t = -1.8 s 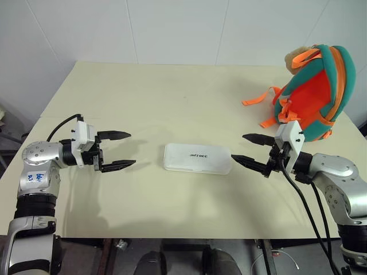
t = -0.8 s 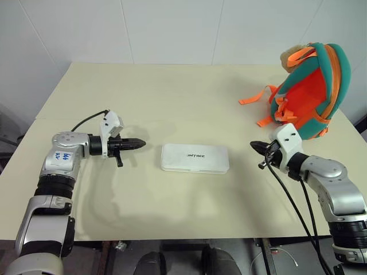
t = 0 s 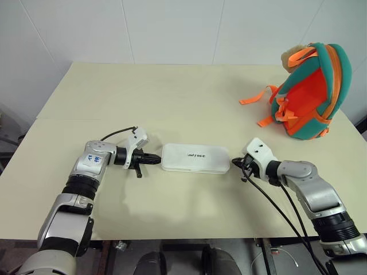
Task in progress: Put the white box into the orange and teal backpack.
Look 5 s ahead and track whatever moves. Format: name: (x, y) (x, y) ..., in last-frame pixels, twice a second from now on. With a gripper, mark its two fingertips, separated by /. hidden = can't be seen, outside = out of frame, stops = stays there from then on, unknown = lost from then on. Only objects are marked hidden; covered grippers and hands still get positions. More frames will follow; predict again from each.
white plastic box: (196, 158) (187, 157) (184, 158) (185, 158) (185, 158) (181, 156) (181, 159) stops
left gripper: (161, 158)/(162, 160) (163, 164)/(164, 167) (157, 163)/(157, 166) (154, 161)/(155, 164) (151, 159)/(152, 162) (157, 163)/(158, 166) (151, 167)/(151, 170) (148, 162)/(149, 164) (134, 152)/(139, 162) (124, 142)/(134, 156) (130, 149)/(141, 157)
right gripper: (233, 159)/(232, 161) (222, 159)/(221, 161) (220, 161)/(218, 163) (220, 160)/(218, 162) (220, 159)/(218, 161) (216, 160)/(214, 162) (217, 164)/(216, 166) (219, 164)/(218, 165) (232, 154)/(225, 165) (242, 145)/(231, 162) (234, 143)/(222, 158)

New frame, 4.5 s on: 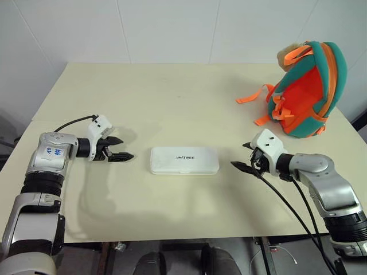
white plastic box: (183, 160) (183, 160) (183, 160) (183, 160) (183, 160) (183, 158) (182, 156) (182, 157) (182, 157) (184, 155) (181, 147)
left gripper: (124, 142)/(134, 156) (130, 149)/(141, 157) (137, 154)/(146, 157) (145, 158)/(151, 157) (153, 161)/(157, 156) (158, 159)/(164, 152) (159, 157)/(166, 149) (157, 159)/(163, 153) (158, 158)/(163, 153) (159, 156)/(163, 151) (155, 149)/(159, 144)
right gripper: (242, 145)/(231, 162) (234, 143)/(222, 158) (231, 142)/(219, 158) (228, 142)/(218, 158) (226, 142)/(216, 159) (225, 143)/(216, 160) (224, 144)/(216, 161) (224, 144)/(216, 161) (225, 143)/(216, 161) (227, 143)/(218, 160) (234, 137)/(223, 155)

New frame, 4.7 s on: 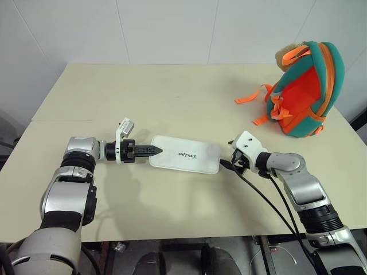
white plastic box: (185, 155) (178, 142) (172, 130) (175, 119) (184, 118) (184, 121) (185, 124) (185, 127) (185, 132) (185, 132) (182, 131)
left gripper: (159, 155)/(163, 151) (153, 145)/(157, 140) (147, 134)/(150, 129) (150, 128)/(153, 121) (158, 132)/(160, 123) (158, 134)/(160, 125) (158, 136)/(160, 128) (158, 139)/(160, 131) (157, 144)/(160, 136) stops
right gripper: (228, 143)/(219, 160) (238, 134)/(226, 151) (249, 125)/(233, 141) (272, 111)/(254, 122) (296, 102)/(277, 106) (326, 108)/(302, 112) (327, 101)/(303, 105) (331, 97)/(310, 100) (339, 96)/(321, 98) (336, 93)/(321, 95) (326, 92)/(310, 94)

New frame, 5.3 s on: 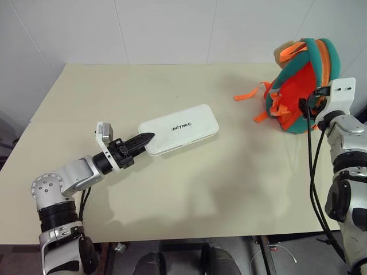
white plastic box: (178, 130) (178, 130) (173, 132) (166, 134) (161, 136) (158, 138) (157, 136) (162, 135) (166, 138) stops
orange and teal backpack: (303, 86) (295, 85) (282, 90) (269, 103) (265, 113) (272, 122) (281, 129) (286, 130) stops
left gripper: (153, 142)/(155, 134) (151, 141)/(154, 133) (146, 143)/(149, 135) (138, 143)/(141, 135) (133, 144)/(136, 137) (131, 145)/(134, 137) (130, 143)/(133, 136) (135, 143)/(138, 135) (139, 144)/(142, 137) stops
right gripper: (317, 96)/(299, 99) (310, 98)/(294, 104) (299, 104)/(285, 111) (289, 119)/(277, 124) (286, 130)/(276, 133) (293, 141)/(283, 144) (303, 146)/(289, 153) (320, 153)/(298, 164) (323, 188)/(305, 203) (302, 187)/(287, 205) (285, 158)/(268, 173)

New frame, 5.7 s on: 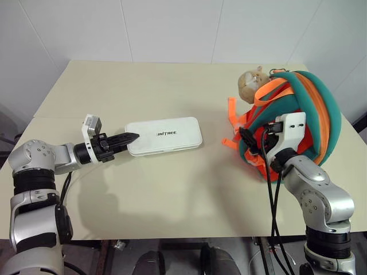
white plastic box: (164, 136) (161, 137) (158, 138) (152, 136) (143, 130) (132, 123) (135, 122) (133, 117) (120, 87) (120, 114) (123, 116)
orange and teal backpack: (290, 127) (288, 123) (285, 119) (281, 118) (274, 117) (265, 117) (247, 130) (240, 147) (240, 145) (239, 140) (237, 139)
left gripper: (136, 143)/(140, 135) (133, 144)/(136, 136) (130, 145)/(134, 137) (125, 142)/(128, 135) (116, 138)/(119, 130) (107, 131)/(110, 123) (108, 129)/(111, 121) (105, 124)/(109, 118) (85, 100)/(92, 99) (73, 114)/(84, 123) (77, 113)/(88, 123)
right gripper: (261, 119)/(240, 128) (260, 111)/(239, 117) (254, 104)/(233, 106) (243, 103)/(227, 104) (228, 105)/(217, 107) (212, 110)/(206, 112) (207, 143)/(204, 147) (229, 180)/(231, 186) (233, 175)/(236, 182) (232, 167)/(234, 174) (229, 165)/(231, 171)

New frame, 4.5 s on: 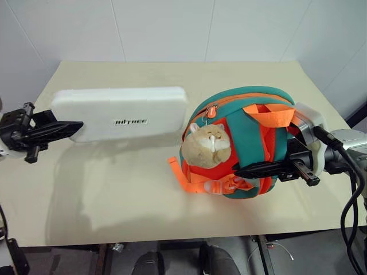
white plastic box: (120, 114) (123, 116) (147, 113) (171, 126) (194, 136) (217, 143) (226, 147) (226, 150) hidden hidden hidden
orange and teal backpack: (239, 140) (237, 139) (237, 139) (239, 140) (241, 141) (246, 142) (245, 143) (241, 144) (237, 145) (234, 142) (233, 140)
left gripper: (73, 114)/(84, 123) (77, 113)/(88, 123) (103, 109)/(112, 119) (131, 114)/(136, 126) (159, 117)/(162, 131) (189, 121)/(189, 134) (196, 124)/(194, 137) (194, 129)/(192, 142) (207, 134)/(199, 157) (197, 128)/(190, 158) (176, 111)/(175, 144)
right gripper: (232, 167)/(234, 174) (229, 165)/(231, 171) (227, 166)/(229, 171) (225, 167)/(227, 172) (224, 167)/(225, 172) (222, 167)/(224, 172) (219, 167)/(220, 173) (216, 169)/(217, 175) (215, 167)/(216, 172) (215, 164)/(216, 169) (214, 163)/(215, 167)

